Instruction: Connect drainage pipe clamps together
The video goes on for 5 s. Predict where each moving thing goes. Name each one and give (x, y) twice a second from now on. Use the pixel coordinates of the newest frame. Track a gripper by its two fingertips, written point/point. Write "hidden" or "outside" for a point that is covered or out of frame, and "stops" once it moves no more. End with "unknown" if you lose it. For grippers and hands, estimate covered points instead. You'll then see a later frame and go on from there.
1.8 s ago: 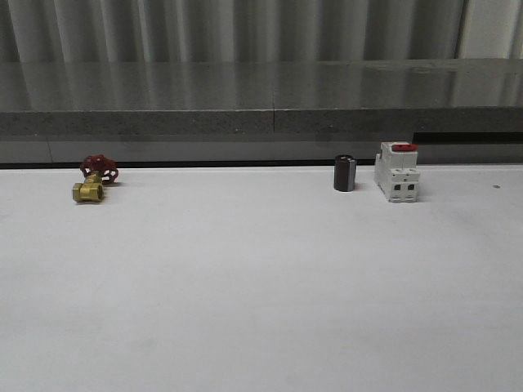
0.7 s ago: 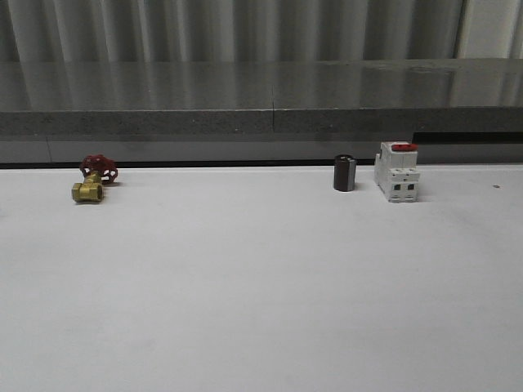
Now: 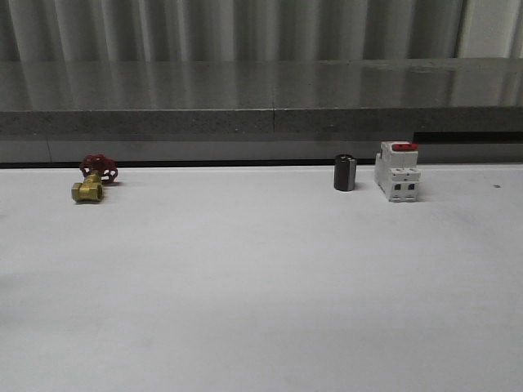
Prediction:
white half-ring pipe clamp: hidden hidden hidden (31, 181) (143, 219) (174, 236) (177, 247) (179, 253) stops
robot's left gripper: outside outside outside outside (117, 229)/(134, 225) (132, 247)/(178, 235) (74, 141)/(75, 141) outside outside outside outside

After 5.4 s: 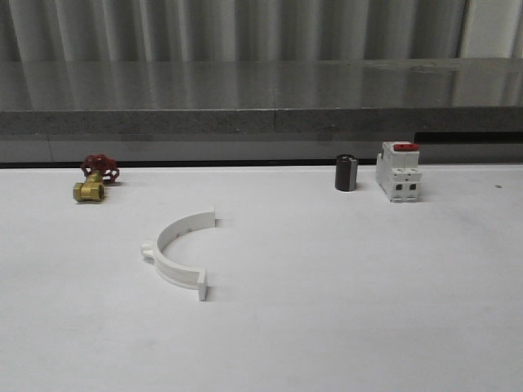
white half-ring pipe clamp: hidden hidden hidden (426, 195) (367, 209) (281, 232) (252, 249) (250, 254) stops
robot's right gripper: outside outside outside outside (384, 214)/(407, 216) (292, 232)/(311, 233) (268, 251)/(287, 253) (258, 253)/(289, 256) (258, 193)/(296, 194) (451, 141)/(451, 141) outside

